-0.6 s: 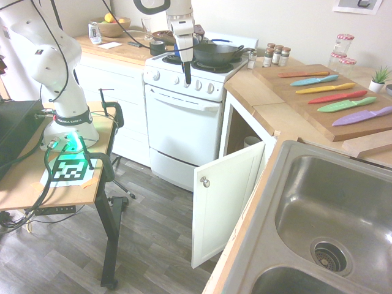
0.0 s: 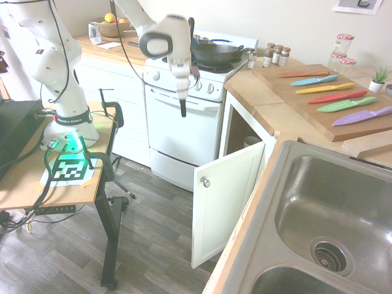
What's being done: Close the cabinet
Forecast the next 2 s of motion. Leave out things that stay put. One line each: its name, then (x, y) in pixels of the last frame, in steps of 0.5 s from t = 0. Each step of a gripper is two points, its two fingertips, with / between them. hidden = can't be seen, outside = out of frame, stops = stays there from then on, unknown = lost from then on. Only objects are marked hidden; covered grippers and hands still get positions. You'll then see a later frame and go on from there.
gripper: (185, 113)/(184, 104) (207, 128)/(207, 115) (233, 142)/(230, 126) (224, 185)/(223, 165) (232, 184)/(228, 166)

